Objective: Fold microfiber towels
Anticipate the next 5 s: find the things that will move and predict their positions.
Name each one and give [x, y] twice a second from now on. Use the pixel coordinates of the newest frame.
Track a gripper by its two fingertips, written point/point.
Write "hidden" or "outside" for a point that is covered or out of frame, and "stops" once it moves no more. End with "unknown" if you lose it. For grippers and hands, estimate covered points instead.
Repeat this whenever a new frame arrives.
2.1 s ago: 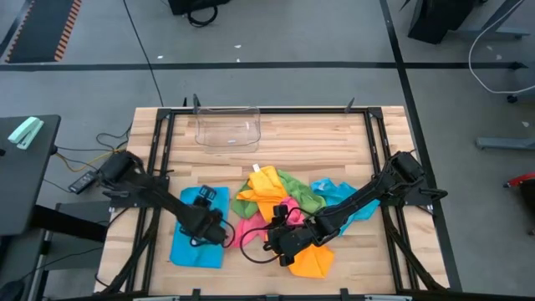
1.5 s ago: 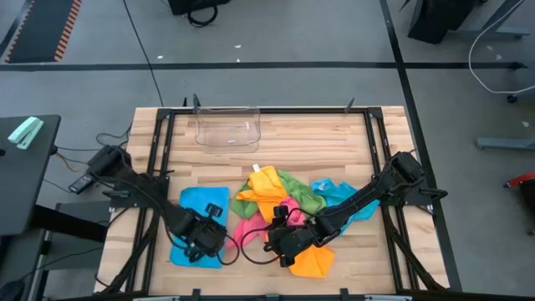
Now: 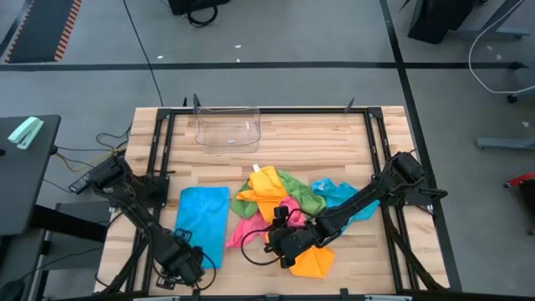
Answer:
robot's left gripper: [176, 259]/[172, 270] [177, 260]/[173, 270] [178, 259]/[170, 273] [176, 256]/[168, 267] [174, 256]/[170, 261] [176, 264]/[176, 265] [180, 264]/[180, 265] [183, 263]/[183, 263] [185, 258]/[185, 258] [189, 255]/[189, 256] [191, 253]/[191, 254]
robot's right gripper: [266, 243]/[264, 230] [266, 244]/[265, 231] [266, 244]/[265, 231] [266, 244]/[264, 231] [265, 245]/[264, 231] [265, 244]/[264, 231] [257, 256]/[254, 243] [241, 272]/[236, 260] [232, 270]/[226, 260] [226, 273]/[219, 264] [219, 271]/[213, 262]

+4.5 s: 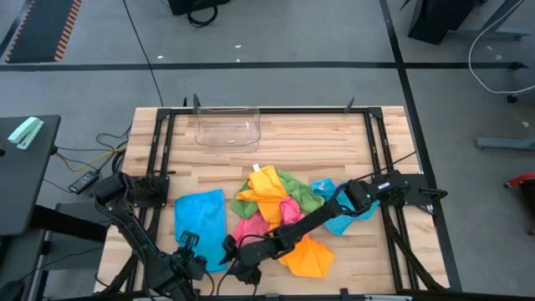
folded blue towel: [201, 232] [201, 232] [201, 232] [201, 233] [203, 233] [205, 230] [206, 227] [206, 225] stops
robot's left gripper: [189, 255]/[189, 256] [191, 253]/[191, 254] [190, 253]/[190, 253] [190, 253]/[190, 253] [193, 265]/[193, 265] [188, 262]/[188, 262] [185, 250]/[184, 251] [184, 243]/[184, 245] [181, 235]/[180, 236] [181, 232]/[181, 234] [182, 226]/[181, 234]
robot's right gripper: [226, 273]/[219, 264] [219, 271]/[213, 262] [226, 274]/[219, 266] [227, 269]/[223, 264] [229, 269]/[229, 268] [230, 264]/[230, 263] [227, 245]/[226, 245] [223, 234]/[223, 234] [224, 228]/[224, 228] [225, 223]/[225, 221] [228, 217]/[227, 212]

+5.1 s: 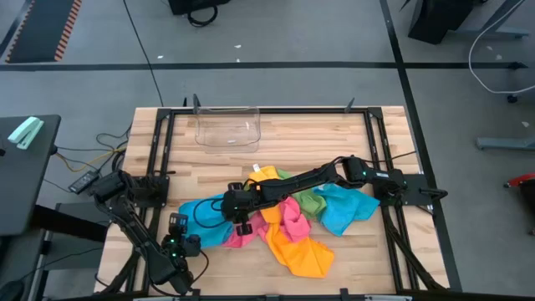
pink towel: [269, 226] [269, 226] [269, 226] [269, 226] [269, 226] [269, 226] [271, 227] [273, 230] [276, 235] stops
robot's left gripper: [181, 225]/[179, 234] [187, 235]/[185, 242] [196, 230]/[195, 235] [195, 228]/[195, 234] [194, 241]/[192, 247] [193, 239]/[190, 254] [189, 237]/[187, 251] [192, 236]/[190, 249] [193, 226]/[193, 237] [195, 234]/[196, 243] [206, 242]/[209, 250]
robot's right gripper: [229, 218]/[228, 210] [223, 230]/[220, 221] [222, 235]/[219, 226] [230, 225]/[228, 216] [229, 231]/[226, 222] [225, 237]/[220, 224] [241, 232]/[235, 220] [261, 263]/[254, 251] [237, 244]/[231, 231] [235, 229]/[229, 217] [243, 226]/[235, 217]

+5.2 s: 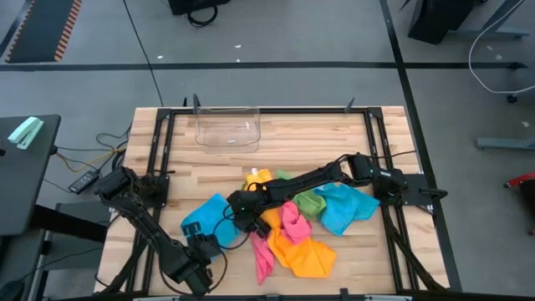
folded blue towel: [211, 224] [210, 226] [210, 227] [210, 227] [210, 227] [212, 229] [217, 233] [220, 242] [223, 247] stops
robot's left gripper: [205, 243]/[207, 252] [202, 247]/[200, 261] [199, 247]/[196, 261] [197, 247]/[194, 260] [197, 248]/[196, 260] [200, 254]/[200, 266] [196, 252]/[196, 267] [202, 258]/[202, 269] [207, 273]/[206, 284] [206, 266]/[207, 272] [203, 271]/[203, 276]
robot's right gripper: [243, 229]/[235, 221] [241, 236]/[233, 227] [240, 240]/[230, 231] [240, 233]/[229, 227] [237, 230]/[231, 227] [237, 232]/[236, 231] [240, 238]/[239, 237] [242, 245]/[241, 244] [243, 249]/[242, 247] [244, 249]/[243, 248] [240, 237]/[240, 236]

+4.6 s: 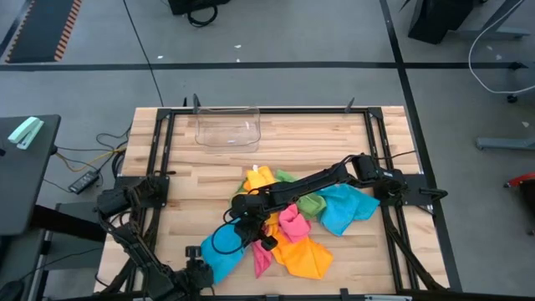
robot's left gripper: [208, 267]/[208, 274] [201, 267]/[201, 271] [210, 259]/[210, 261] [215, 268]/[215, 270] [203, 263]/[203, 264] [202, 260]/[202, 260] [207, 253]/[207, 254] [212, 244]/[213, 246] [210, 247]/[210, 249] [212, 251]/[213, 253] [212, 251]/[213, 253]
robot's right gripper: [244, 248]/[243, 247] [240, 237]/[239, 236] [240, 237]/[239, 236] [238, 232]/[237, 231] [230, 233]/[229, 232] [230, 223]/[230, 222] [233, 224]/[231, 219] [240, 224]/[236, 214] [232, 246]/[225, 236] [229, 222]/[227, 213] [237, 212]/[236, 204]

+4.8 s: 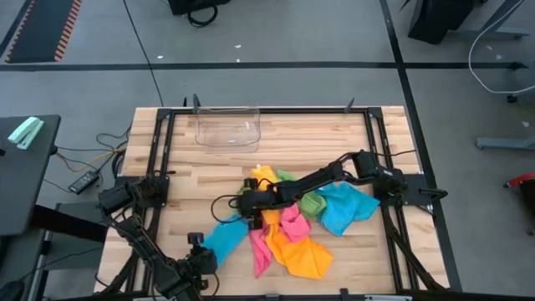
robot's right gripper: [240, 210]/[240, 202] [229, 220]/[227, 212] [242, 232]/[239, 226] [236, 227]/[235, 225] [248, 235]/[243, 226] [239, 226]/[231, 219] [232, 237]/[224, 231] [224, 227]/[221, 222] [226, 214]/[225, 212] [235, 211]/[234, 209] [243, 234]/[237, 225]

